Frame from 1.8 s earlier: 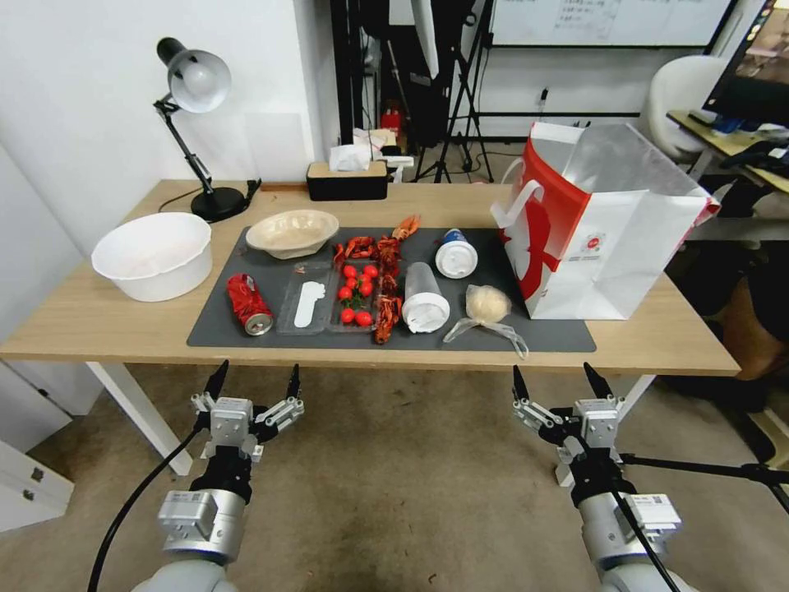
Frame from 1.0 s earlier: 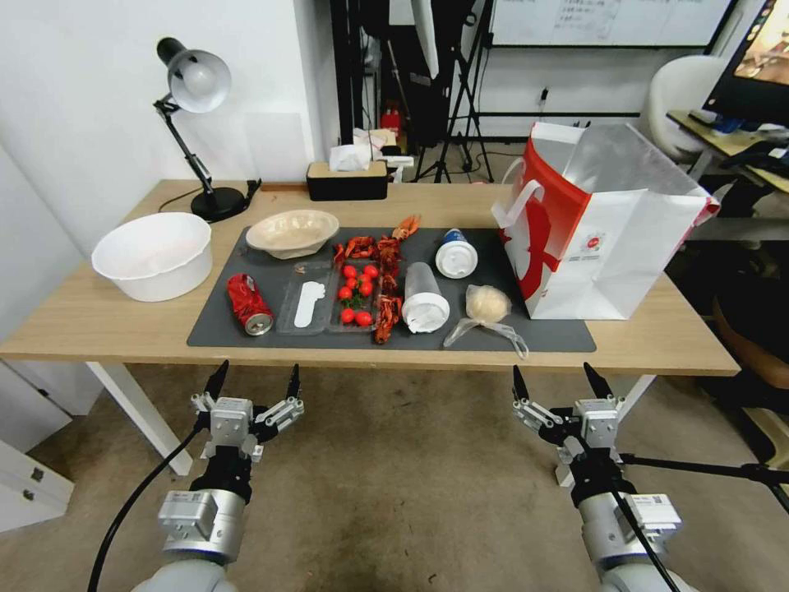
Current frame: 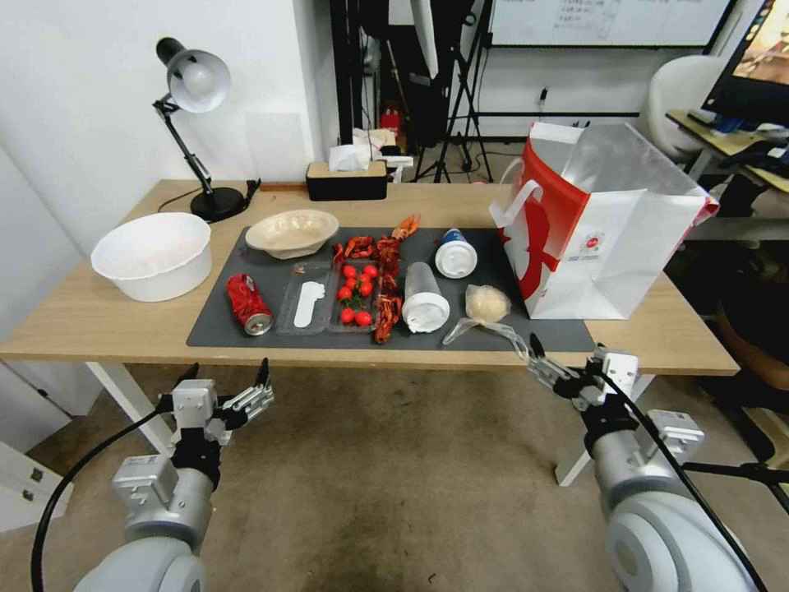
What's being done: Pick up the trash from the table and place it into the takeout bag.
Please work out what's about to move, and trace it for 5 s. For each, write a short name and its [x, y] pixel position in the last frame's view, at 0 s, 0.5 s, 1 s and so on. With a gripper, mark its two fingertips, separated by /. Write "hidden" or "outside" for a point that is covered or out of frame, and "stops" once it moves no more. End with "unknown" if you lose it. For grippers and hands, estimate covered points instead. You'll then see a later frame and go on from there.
bun in clear plastic bag: [487, 311] [487, 311] [487, 311] [486, 310] [483, 307] [481, 285] [502, 244] [613, 147] [637, 133] [616, 158] hidden
robot's left gripper: [198, 366]/[265, 360] [226, 359]/[290, 358] [214, 359]/[279, 358] stops
robot's right gripper: [604, 344]/[538, 334] [571, 313]/[514, 304] [532, 301]/[482, 293] [516, 296]/[473, 289] [499, 302]/[481, 300] [493, 302]/[491, 301] [494, 225]/[492, 225] [606, 98]/[603, 97] [679, 100]/[675, 98] [667, 142]/[633, 130] [668, 86]/[612, 59]

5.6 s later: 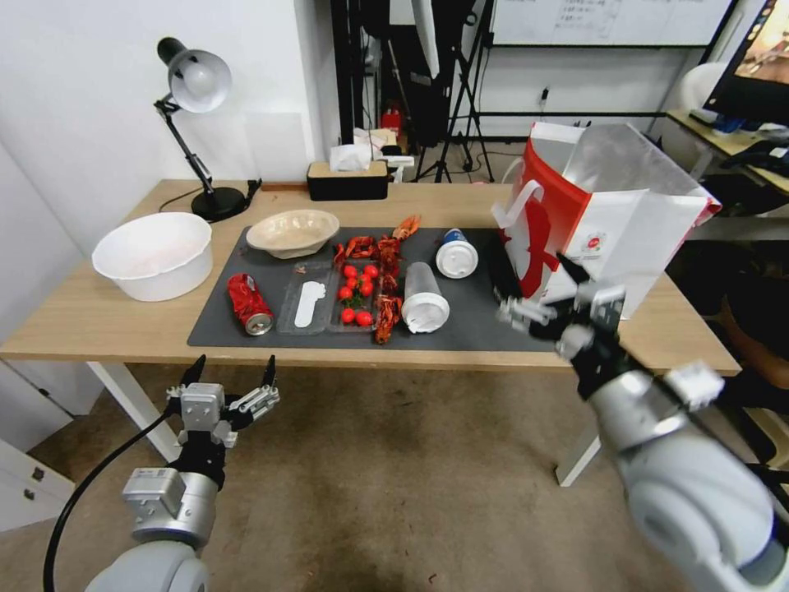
clear plastic cup with white lid: [424, 298] [424, 298] [424, 298] [424, 298] [424, 298] [424, 298] [424, 298] [429, 296] [450, 228] [584, 104] hidden
robot's right gripper: [559, 250]/[493, 264] [563, 311]/[497, 320] [559, 366]/[497, 372] [548, 370]/[488, 373] [508, 308]/[452, 307] [463, 293]/[411, 293] [455, 298]/[404, 299] [445, 303]/[408, 303] [459, 260]/[419, 259] [586, 127]/[539, 117] [672, 140]/[623, 124]

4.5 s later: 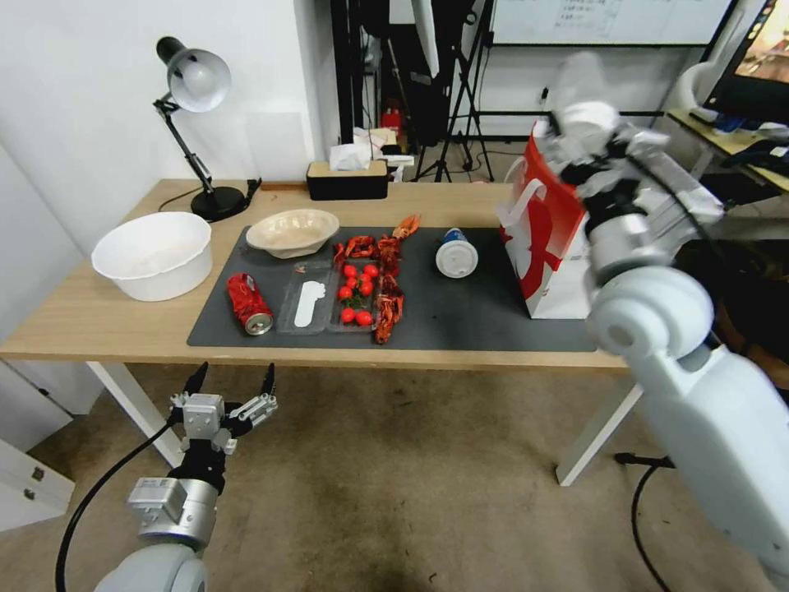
robot's right gripper: [586, 127]/[539, 117] [672, 140]/[623, 124] [676, 140]/[612, 118] [609, 112]/[546, 106] [551, 252]/[482, 268] [574, 342]/[504, 345] [571, 370]/[504, 369] [557, 337]/[494, 334] [519, 291]/[465, 289] [491, 251]/[442, 249] [490, 250]/[443, 248]

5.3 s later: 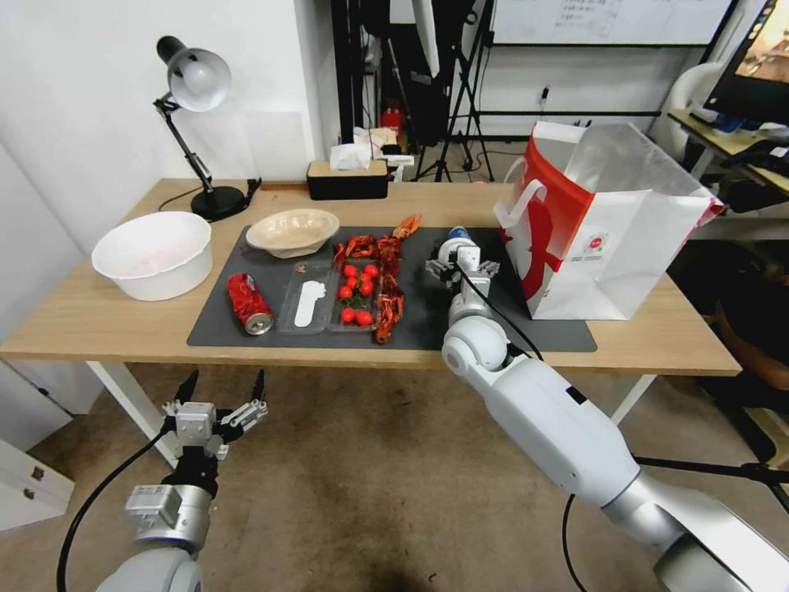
blue paper cup with white lid: [459, 252] [458, 249] [457, 247] [452, 214] [497, 154] [628, 119] hidden hidden hidden hidden hidden
robot's right gripper: [484, 249]/[437, 246] [481, 247]/[435, 245] [470, 249]/[438, 247] [465, 235]/[436, 233] [486, 141]/[452, 137] [687, 96]/[638, 92] [691, 122]/[615, 115] [663, 70]/[589, 60] [569, 162]/[500, 176] [568, 283]/[498, 293] [560, 358]/[494, 360]

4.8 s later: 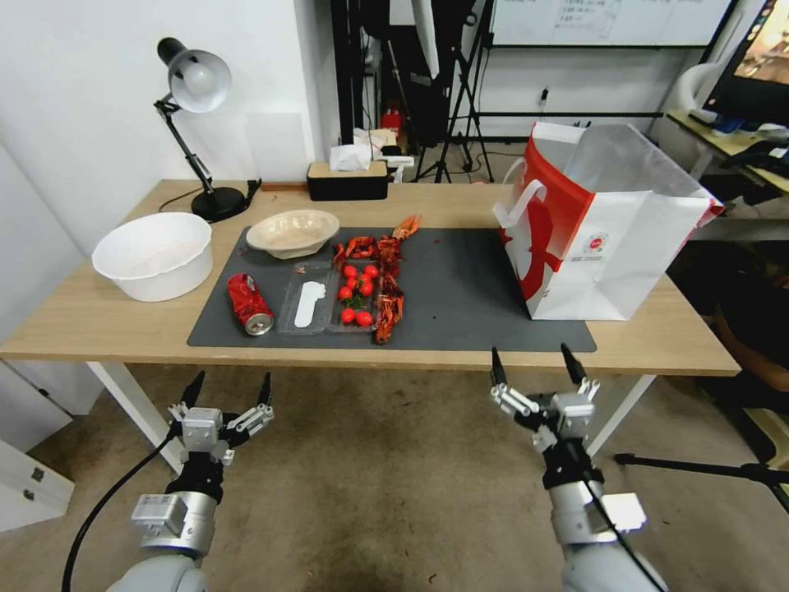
crushed red soda can: [249, 303] [249, 303] [249, 303] [249, 303] [249, 303] [249, 303] [247, 300] [249, 283] [297, 222] [400, 163] [526, 125]
robot's left gripper: [206, 373]/[269, 374] [206, 372]/[269, 374] [213, 357]/[275, 357] [228, 334]/[283, 327] [232, 319]/[286, 311] [231, 315]/[275, 311] [233, 319]/[273, 316] [233, 315]/[261, 313] [256, 260]/[285, 265] [373, 188]/[397, 206] [492, 143]/[516, 161]
robot's right gripper: [565, 334]/[497, 338] [560, 367]/[495, 368] [560, 364]/[495, 365] [557, 357]/[493, 357] [555, 355]/[491, 354] [555, 355]/[490, 354] [553, 356]/[488, 355] [551, 358]/[486, 357] [552, 356]/[487, 355] [559, 352]/[493, 351] [560, 343]/[494, 344]

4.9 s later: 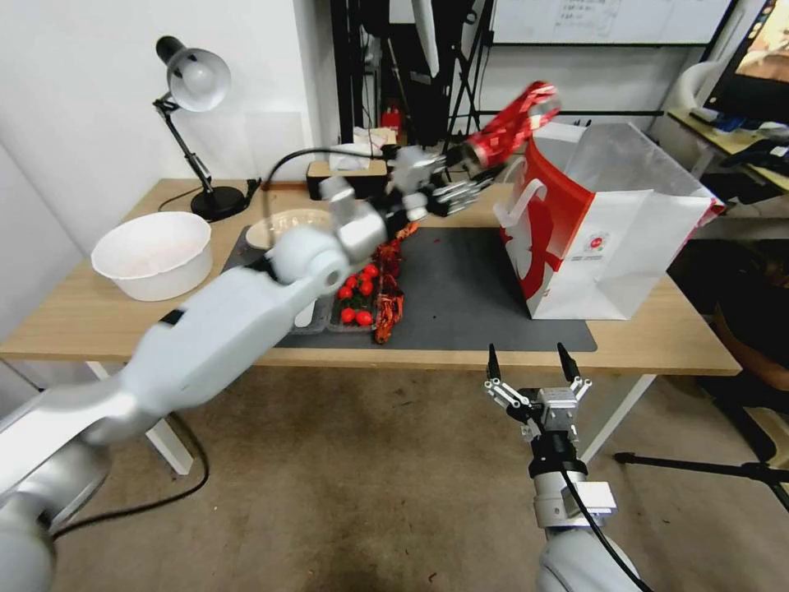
crushed red soda can: [510, 127] [591, 116] [623, 125] hidden hidden hidden hidden hidden hidden hidden hidden
robot's left gripper: [468, 150]/[492, 169] [550, 123]/[575, 142] [588, 141]/[613, 157] [584, 139]/[624, 165] [550, 99]/[602, 121] [367, 141]/[412, 159] [279, 179]/[329, 196] [212, 239]/[268, 252] [178, 298]/[239, 302] [165, 331]/[227, 332] [166, 341]/[228, 342]

